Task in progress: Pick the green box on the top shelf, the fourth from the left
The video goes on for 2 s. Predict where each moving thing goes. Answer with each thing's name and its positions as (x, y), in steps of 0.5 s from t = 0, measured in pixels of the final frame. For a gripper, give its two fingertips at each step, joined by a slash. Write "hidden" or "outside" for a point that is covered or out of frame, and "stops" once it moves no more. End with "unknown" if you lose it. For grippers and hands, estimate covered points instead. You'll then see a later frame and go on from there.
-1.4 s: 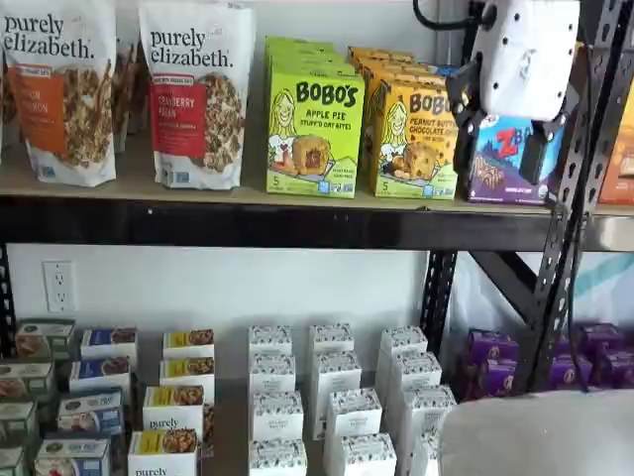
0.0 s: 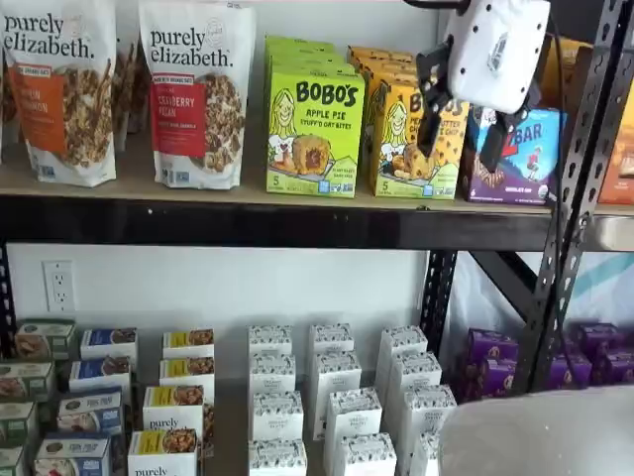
white gripper with black fingers: (425, 155)/(488, 171) (405, 145)/(469, 156) (386, 139)/(449, 146) (376, 119)/(437, 128) (371, 105)/(431, 116)

